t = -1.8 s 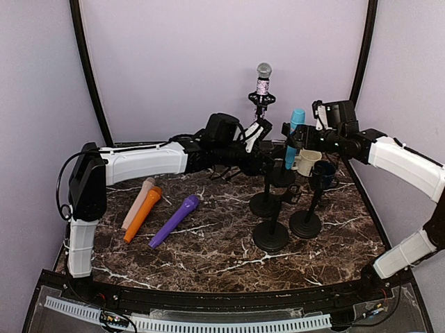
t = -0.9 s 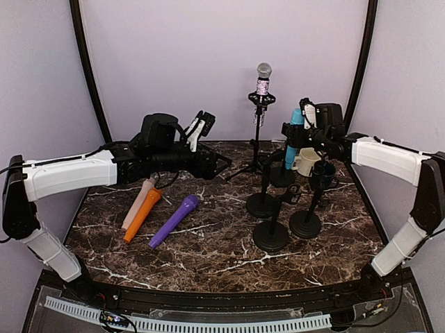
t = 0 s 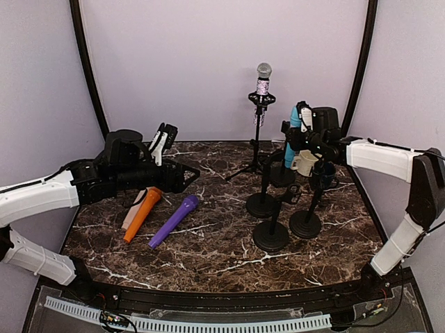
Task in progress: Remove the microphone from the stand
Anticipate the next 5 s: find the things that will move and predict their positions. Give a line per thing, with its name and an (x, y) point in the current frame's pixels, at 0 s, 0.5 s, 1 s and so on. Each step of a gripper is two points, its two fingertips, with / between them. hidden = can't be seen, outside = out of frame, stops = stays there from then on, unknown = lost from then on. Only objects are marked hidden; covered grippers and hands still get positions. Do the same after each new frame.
blue microphone: (293, 137) (297, 129) (307, 95) (286, 92) (232, 149) (230, 167) (228, 184) (226, 200) stops
black round-base stand with wide clip: (284, 159) (286, 152) (289, 122) (264, 125) (215, 188) (215, 200) (215, 213) (216, 223) stops
left gripper: (200, 171)/(197, 176) (192, 173)/(190, 176) (183, 175)/(181, 178) (175, 176)/(173, 179) (168, 178)/(167, 182) (167, 178)/(170, 187) (166, 178)/(174, 193) (165, 176)/(177, 194) (157, 163)/(176, 177) (142, 155)/(164, 168) (144, 156)/(165, 170)
right gripper: (286, 134)/(286, 142) (291, 126)/(291, 134) (300, 92)/(299, 99) (279, 90)/(278, 97) (225, 149)/(223, 155) (225, 161)/(223, 167) (225, 174)/(223, 179) (224, 183)/(222, 189) (214, 169)/(217, 187) (213, 179)/(216, 193) (214, 180)/(217, 194)

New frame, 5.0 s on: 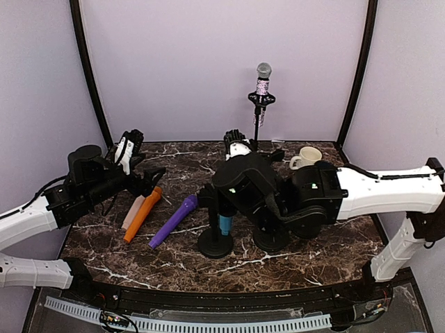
blue microphone: (226, 200) (229, 199) (224, 205) (224, 205) (223, 203) (226, 195) (261, 147) (290, 141) (293, 146) (251, 192) (206, 240)
black round-base stand with wide clip: (216, 223) (219, 230) (211, 237) (211, 237) (211, 237) (212, 236) (222, 224) (238, 206) (241, 200) stops
left gripper: (145, 156)/(165, 170) (176, 171)/(183, 193) (196, 190)/(199, 218) (200, 195)/(202, 223) (210, 204)/(208, 218) (211, 205)/(209, 218) (221, 197)/(218, 206) (237, 181)/(236, 190) (235, 169)/(242, 189) (193, 161)/(211, 180) (151, 153)/(171, 167)
right gripper: (214, 180)/(217, 194) (219, 176)/(213, 183) (215, 182)/(211, 189) (215, 182)/(210, 189) (214, 181)/(210, 187) (219, 171)/(215, 177) (264, 115)/(258, 122) (294, 109)/(288, 114) (300, 112)/(293, 117) (259, 155)/(253, 160) (217, 203)/(212, 209)

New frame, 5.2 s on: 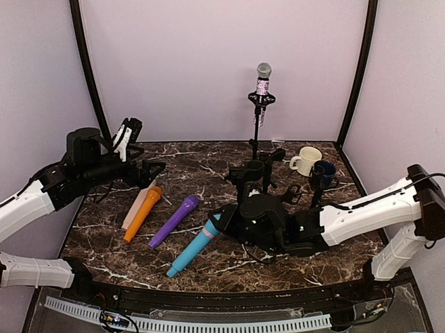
blue microphone: (197, 244) (186, 245) (175, 240) (162, 229) (157, 226) (161, 229) (165, 232) (168, 234) (172, 237) (175, 239) (176, 241)
purple microphone: (175, 221) (175, 221) (172, 219) (164, 213) (159, 210) stops
glittery microphone with silver head: (262, 92) (262, 92) (262, 92) (262, 92) (262, 92) (262, 92) (262, 92) (262, 92) (264, 92) (269, 92) (277, 78)
black tripod stand with ring mount: (256, 141) (256, 141) (256, 141) (256, 141) (256, 141) (256, 141) (256, 141) (256, 141) (255, 140) (254, 138) (262, 122)
left gripper: (144, 151)/(165, 165) (145, 153)/(166, 168) (146, 155)/(167, 169) (145, 155)/(167, 169) (137, 153)/(159, 165) (139, 157)/(154, 163) (152, 164)/(155, 167) (155, 167)/(158, 170) (158, 170)/(160, 173) stops
right gripper: (213, 210)/(209, 216) (204, 215)/(202, 222) (197, 217)/(195, 224) (191, 210)/(189, 221) (195, 173)/(192, 186) (232, 124)/(230, 136) (259, 108)/(259, 119) (254, 114)/(254, 121) (254, 116)/(254, 121) (256, 115)/(256, 120) (264, 101)/(263, 106)

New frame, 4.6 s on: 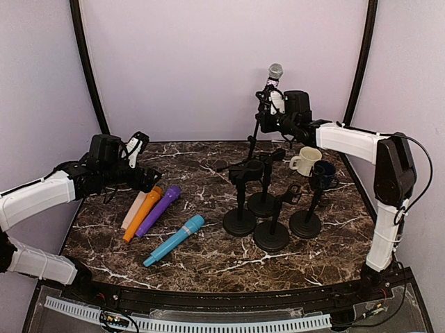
glittery microphone with silver head: (270, 92) (279, 74) (260, 42) (232, 39) (191, 102) (202, 130) (210, 154) (204, 159) (201, 160) stops
black tripod stand with ring mount: (254, 137) (264, 118) (245, 102) (224, 113) (204, 182) (211, 203) (217, 219) (214, 221) stops
left gripper: (159, 172)/(161, 175) (159, 172)/(161, 175) (158, 171)/(161, 174) (156, 170)/(158, 173) (151, 167)/(153, 171) (161, 179)/(172, 193) (172, 196)/(184, 215) (174, 204)/(186, 222) (173, 204)/(186, 223) (169, 205)/(182, 216) (166, 206)/(180, 215)
right gripper: (257, 115)/(256, 120) (266, 97)/(265, 103) (250, 72)/(249, 77) (229, 76)/(227, 82) (198, 148)/(195, 154) (207, 178)/(205, 183) (215, 202)/(213, 206) (210, 208)/(208, 213) (226, 201)/(211, 220) (205, 213)/(200, 219) (203, 210)/(201, 219)

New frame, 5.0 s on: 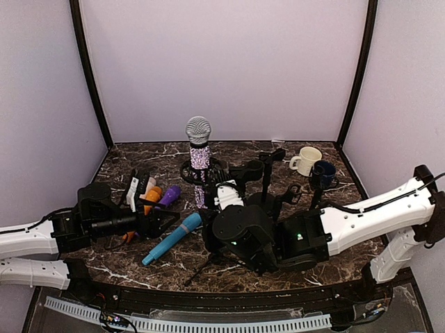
glittery microphone with silver head: (200, 160) (188, 169) (176, 173) stops
black tripod stand with ring mount: (211, 222) (205, 226) stops
left gripper: (165, 206)/(180, 215) (181, 219)/(187, 232) (192, 238)/(197, 254) (196, 238)/(198, 249) (197, 239)/(199, 247) (199, 239)/(199, 244) (199, 239)/(199, 243) (200, 238)/(200, 242) (210, 239)/(208, 244) (209, 239)/(208, 244) (194, 230)/(194, 237)
right gripper: (203, 210)/(201, 219) (202, 216)/(198, 221) (197, 219)/(193, 223) (197, 218)/(193, 222) (198, 218)/(194, 222) (198, 218)/(194, 222) (199, 217)/(194, 222) (199, 217)/(195, 221) (210, 221)/(203, 243) (221, 222)/(210, 235) (222, 227)/(216, 231)

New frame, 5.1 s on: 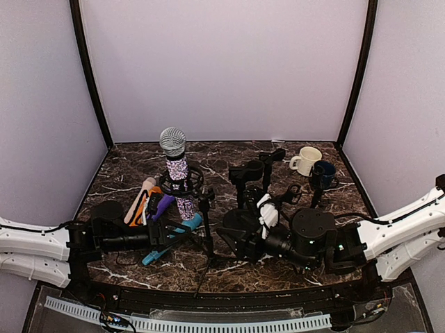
left gripper: (191, 228)/(191, 235) (167, 220)/(176, 233) (191, 238)/(197, 256) (200, 238)/(202, 256) (206, 238)/(206, 248) (208, 239)/(207, 248) (208, 239)/(207, 247) (207, 239)/(207, 245) (210, 240)/(209, 245) stops
right gripper: (222, 228)/(216, 230) (225, 224)/(220, 226) (227, 221)/(222, 223) (227, 220)/(222, 222) stops

